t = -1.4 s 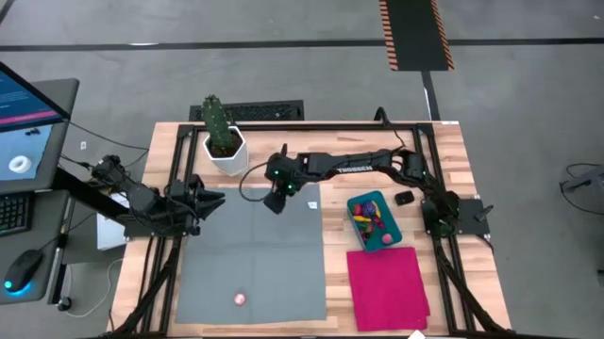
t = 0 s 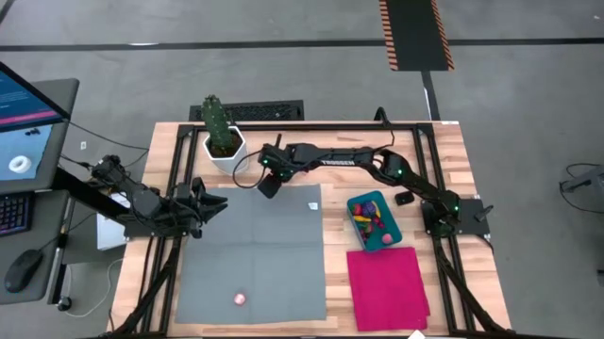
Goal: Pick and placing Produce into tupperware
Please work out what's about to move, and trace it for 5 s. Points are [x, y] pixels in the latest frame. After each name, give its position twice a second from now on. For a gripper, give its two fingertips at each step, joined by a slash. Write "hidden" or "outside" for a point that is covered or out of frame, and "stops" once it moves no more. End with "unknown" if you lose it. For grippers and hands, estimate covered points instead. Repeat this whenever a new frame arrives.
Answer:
bright pink toy fruit: hidden hidden hidden hidden hidden [323, 148] [330, 188] [315, 219] [348, 208] [372, 200] [381, 200]
robot's left gripper: [228, 200]/[228, 205] [228, 200]/[228, 205] [228, 200]/[228, 205] [227, 201]/[227, 206] [226, 200]/[225, 205] [226, 202]/[225, 207] [226, 200]/[225, 205] [226, 200]/[225, 205] [226, 200]/[226, 205] [217, 174]/[219, 178] [216, 170]/[219, 174]
robot's right gripper: [270, 183]/[275, 178] [272, 184]/[274, 181] [265, 181]/[267, 178] [270, 180]/[272, 176] [283, 162]/[285, 158] [318, 147]/[319, 142] [347, 178]/[348, 172] [311, 225]/[309, 219] [356, 220]/[354, 215] [386, 173]/[388, 170] [382, 191]/[385, 188]

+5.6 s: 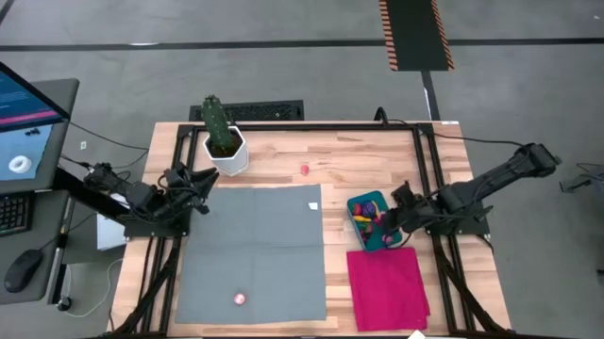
bright pink toy fruit: [305, 169] [305, 169] [305, 169] hidden hidden hidden hidden [305, 169] [277, 176] [270, 177] [270, 177]
robot's left gripper: [217, 169]/[219, 173] [217, 169]/[219, 173] [217, 169]/[219, 173] [217, 169]/[219, 173] [218, 171]/[220, 175] [219, 173]/[221, 177] [220, 174]/[221, 178] [220, 174]/[221, 178] [220, 174]/[221, 178] [222, 179]/[223, 183] [224, 182]/[226, 186]
robot's right gripper: [381, 216]/[385, 213] [363, 210]/[372, 203] [331, 182]/[338, 174] [308, 164]/[317, 156] [300, 167]/[309, 158] [301, 172]/[310, 164] [301, 170]/[311, 164] [299, 174]/[310, 171] [295, 175]/[303, 172] [283, 204]/[284, 196] [296, 188]/[294, 179]

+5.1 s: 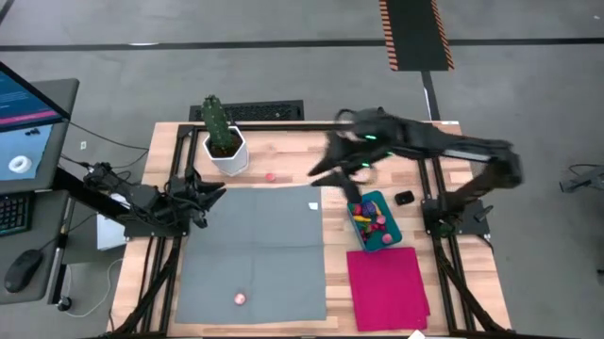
robot's left gripper: [225, 184]/[226, 189] [226, 186]/[226, 191] [234, 188]/[235, 193] [250, 183]/[251, 187] [257, 170]/[259, 174] [260, 177]/[262, 181] [273, 177]/[276, 180] [277, 170]/[283, 177] [265, 165]/[272, 173] [268, 173]/[276, 180] [271, 174]/[278, 181]
robot's right gripper: [309, 187]/[307, 177] [362, 212]/[358, 202] [364, 224]/[361, 215] [361, 227]/[357, 219] [371, 227]/[366, 219] [384, 218]/[380, 209] [379, 209]/[377, 200] stops

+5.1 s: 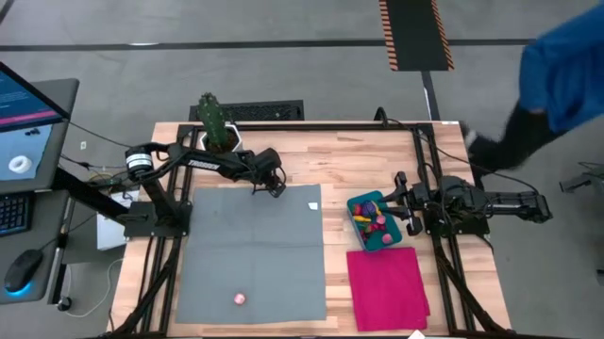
bright pink toy fruit: hidden hidden [298, 187] [300, 209] [271, 215] [251, 216] [239, 220] [242, 208] [259, 191] [292, 199] [328, 208]
robot's left gripper: [271, 175]/[277, 181] [277, 178]/[282, 183] [299, 185]/[301, 191] [303, 206]/[303, 213] [276, 212]/[274, 220] [253, 202]/[250, 207] [234, 224]/[228, 230] [249, 207]/[249, 216] [258, 187]/[260, 194] [294, 196]/[296, 202] [332, 207]/[333, 214]

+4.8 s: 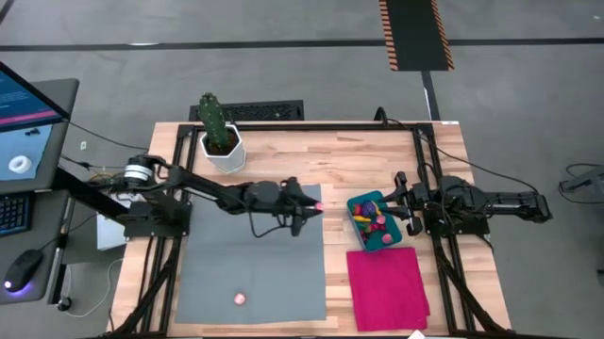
bright pink toy fruit: [318, 206] [347, 210] hidden hidden hidden [359, 222] stops
robot's left gripper: [320, 204]/[322, 211] [349, 209]/[349, 215] [362, 215]/[363, 221] [363, 209]/[365, 219] [363, 209]/[363, 219] [349, 210]/[347, 224] [302, 220]/[297, 236] [262, 234]/[258, 249] [244, 268]/[241, 282] [238, 288]/[237, 303] [238, 293]/[238, 308]

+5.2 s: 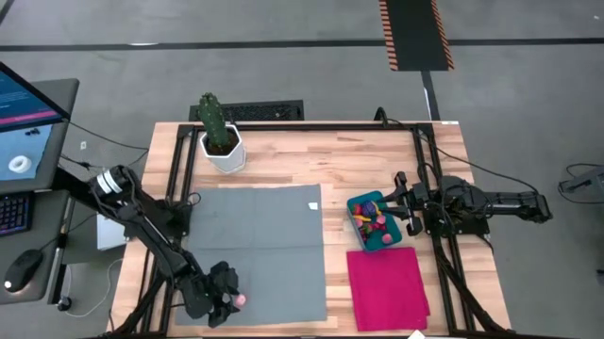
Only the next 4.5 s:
pale pink toy peach: [240, 299] [242, 296] [242, 293] [246, 293] [245, 288] [233, 272] [210, 254] [171, 280] [177, 253] [188, 228]
robot's left gripper: [239, 296]/[239, 311] [240, 288]/[242, 304] [240, 284]/[241, 297] [244, 298]/[244, 302] [253, 283]/[253, 287] [238, 270]/[238, 275] [209, 249]/[207, 254] [176, 260]/[171, 265] [187, 267]/[183, 272] [190, 212]/[187, 217]

